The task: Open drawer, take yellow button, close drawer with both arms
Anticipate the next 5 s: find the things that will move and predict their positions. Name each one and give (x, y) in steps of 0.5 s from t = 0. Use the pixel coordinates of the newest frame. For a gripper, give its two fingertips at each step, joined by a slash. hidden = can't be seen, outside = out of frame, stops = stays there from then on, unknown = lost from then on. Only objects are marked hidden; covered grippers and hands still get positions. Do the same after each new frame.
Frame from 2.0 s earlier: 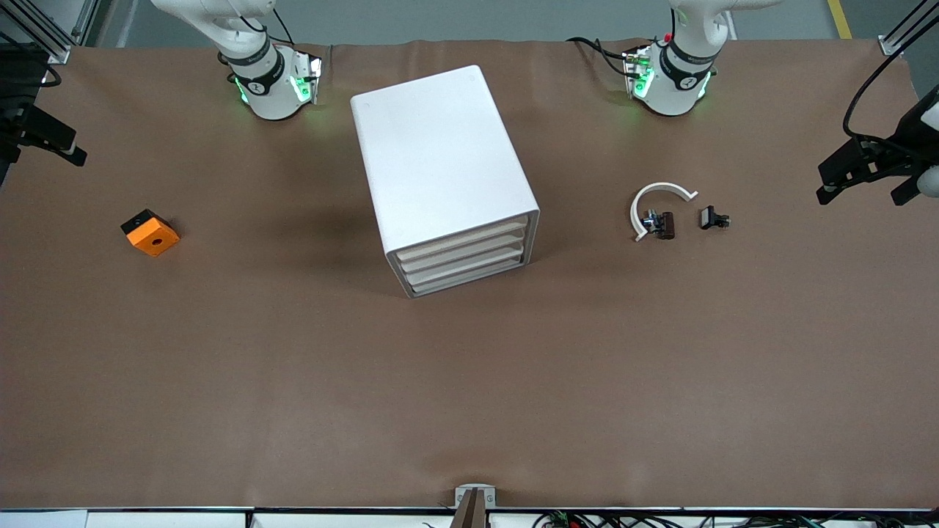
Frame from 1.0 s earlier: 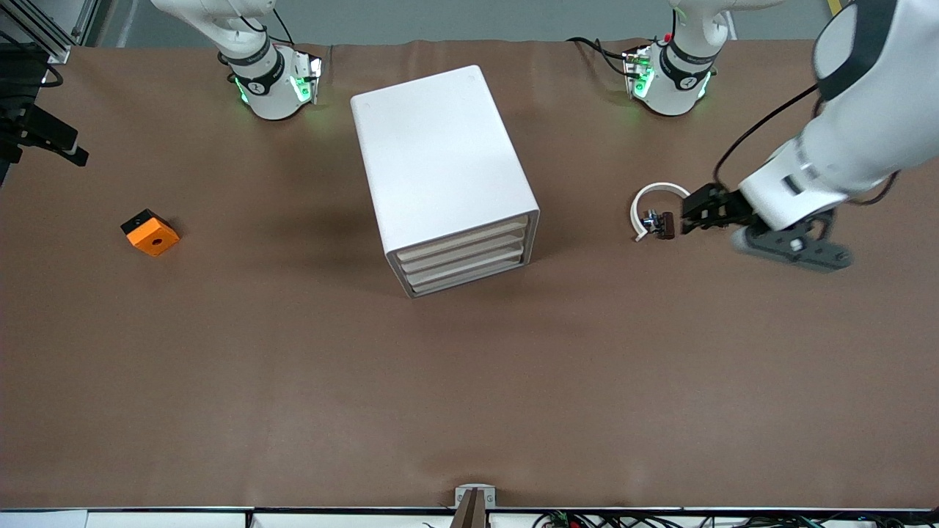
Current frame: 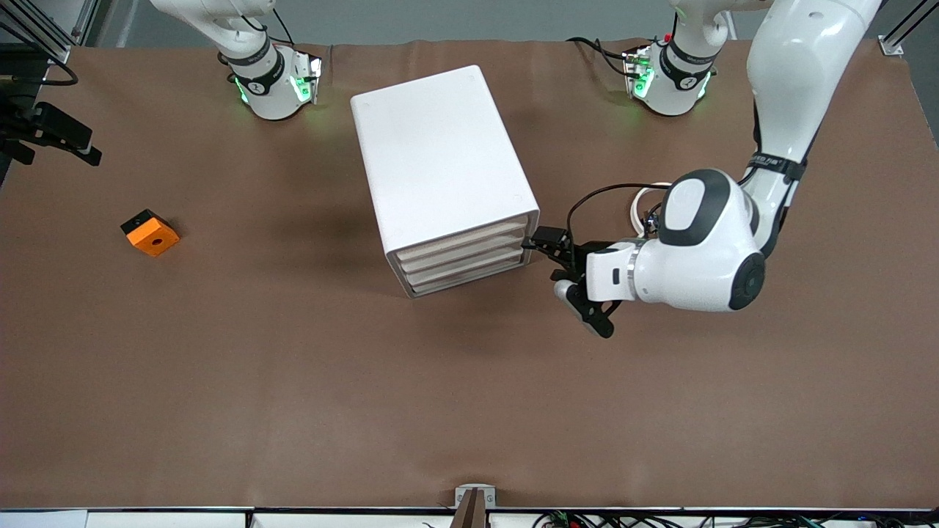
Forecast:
robot's left gripper: (524, 243)/(551, 273) (491, 236)/(516, 267) (484, 237)/(506, 268) (479, 238)/(498, 267) (476, 235)/(494, 263) (474, 232)/(492, 260) (473, 233)/(484, 251) (476, 233)/(483, 247) (477, 231)/(483, 244) stops

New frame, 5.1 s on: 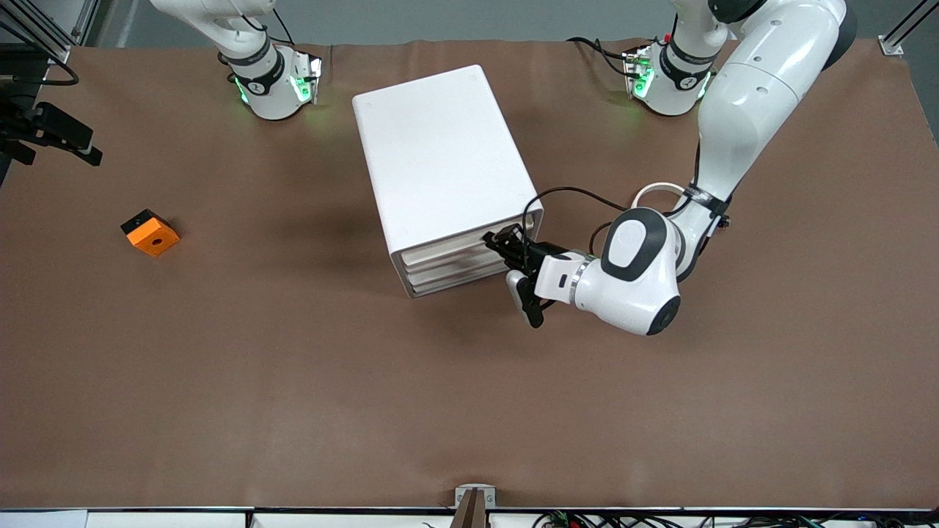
white drawer: (449, 175) (456, 198) (468, 222) (477, 244) (485, 259) (488, 266) (486, 271) stops
yellow button with black body: hidden hidden hidden (475, 247) (482, 260) (482, 268) (478, 274) (473, 279) stops
robot's left gripper: (485, 236)/(487, 241) (494, 260)/(496, 264) (507, 284)/(510, 289) (522, 306)/(525, 311) (531, 320)/(534, 325) (535, 325)/(538, 330) (570, 336)/(594, 363) (605, 336)/(645, 369) (658, 332)/(710, 357) (676, 322)/(733, 331) (666, 330)/(720, 324)
robot's right gripper: (35, 159)/(97, 160) (32, 159)/(94, 160) (26, 159)/(89, 161) (42, 183)/(101, 186) (75, 184)/(129, 186) (229, 183)/(282, 192) (307, 201)/(342, 237) (372, 191)/(406, 228) (445, 212)/(490, 235) (480, 214)/(533, 210) (463, 223)/(507, 245)

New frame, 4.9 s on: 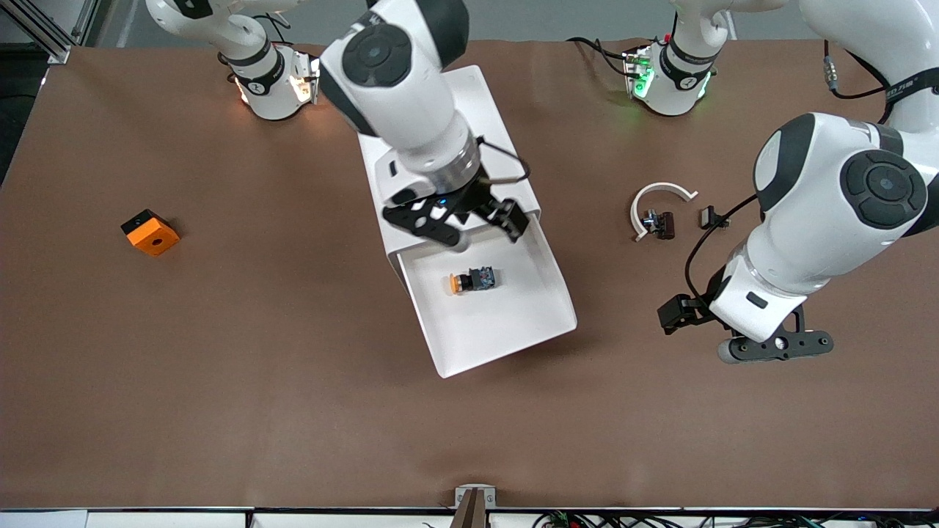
robot's right gripper: (469, 221)/(516, 238) (444, 213)/(474, 252) (444, 205)/(474, 243) (427, 193)/(452, 236) (432, 198)/(446, 246) (453, 214)/(461, 263) (457, 259)/(470, 303) (461, 270)/(477, 312) (475, 267)/(492, 306) (471, 284)/(480, 308) (473, 290)/(478, 309)

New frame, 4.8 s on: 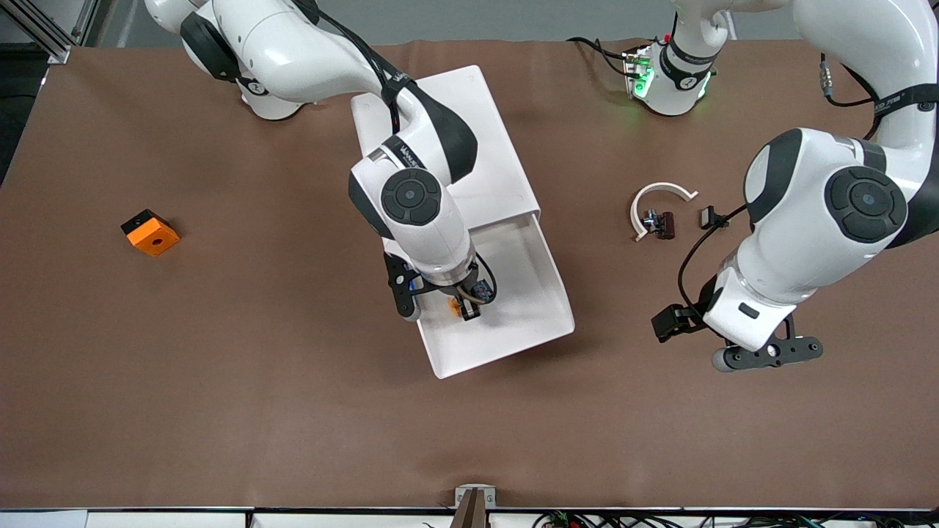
white drawer: (481, 277) (481, 277) (481, 277) (481, 277) (481, 277) (481, 277) (476, 273) (468, 259) (462, 238) (456, 217) (450, 197)
yellow button with black body: (469, 298) (491, 296) (454, 242) (354, 171) (268, 176) (193, 193) (155, 217) (160, 228) (181, 231) (203, 233) (219, 235)
robot's left gripper: (661, 337)/(713, 331) (661, 338)/(713, 331) (652, 355)/(703, 349) (589, 382)/(631, 375) (565, 379)/(578, 375) (545, 368)/(545, 368) (523, 357)/(524, 357) (511, 350)/(512, 350) (489, 334)/(489, 334) (471, 314)/(472, 314) (453, 287)/(454, 287)
robot's right gripper: (468, 292)/(474, 310) (491, 289)/(494, 309) (456, 233)/(464, 254) (338, 155)/(360, 165) (240, 173)/(263, 174) (195, 198)/(215, 197) (138, 220)/(157, 218) (157, 243)/(175, 240) (177, 240)/(192, 238) (199, 236)/(214, 236) (212, 235)/(226, 235)

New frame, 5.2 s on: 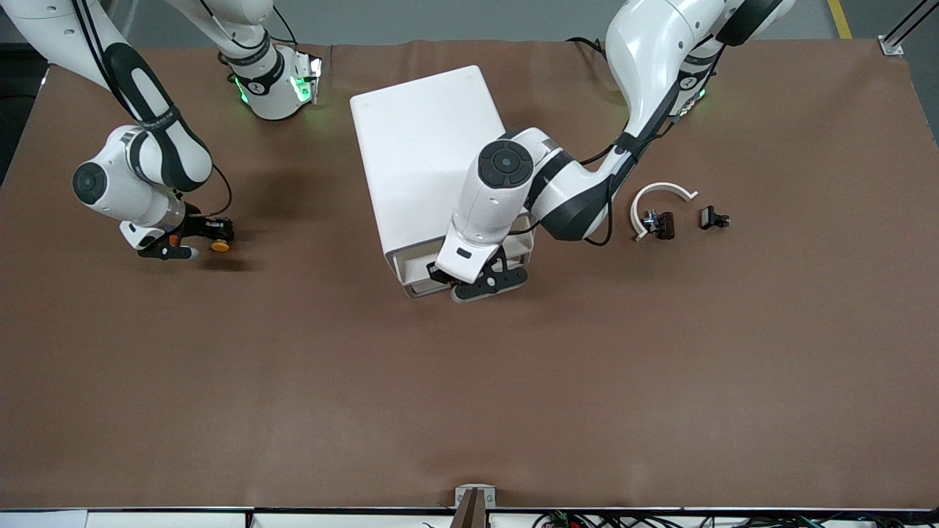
white drawer: (449, 191) (446, 176) stops
robot's left gripper: (452, 284)/(452, 284) (444, 271)/(445, 271) (441, 266)/(441, 266) (435, 266)/(444, 263) (444, 292)/(481, 278) (539, 324)/(584, 311) (685, 304)/(737, 303) (794, 255)/(853, 258) (834, 210)/(902, 209) (829, 201)/(898, 203) (830, 201)/(899, 202)
robot's right gripper: (212, 235)/(228, 235) (194, 234)/(229, 235) (131, 215)/(173, 214) (54, 195)/(106, 193) (38, 168)/(92, 177) (32, 161)/(89, 169) (30, 144)/(90, 151) (20, 171)/(84, 171) (22, 168)/(85, 167) (19, 157)/(83, 156) (12, 142)/(77, 141)

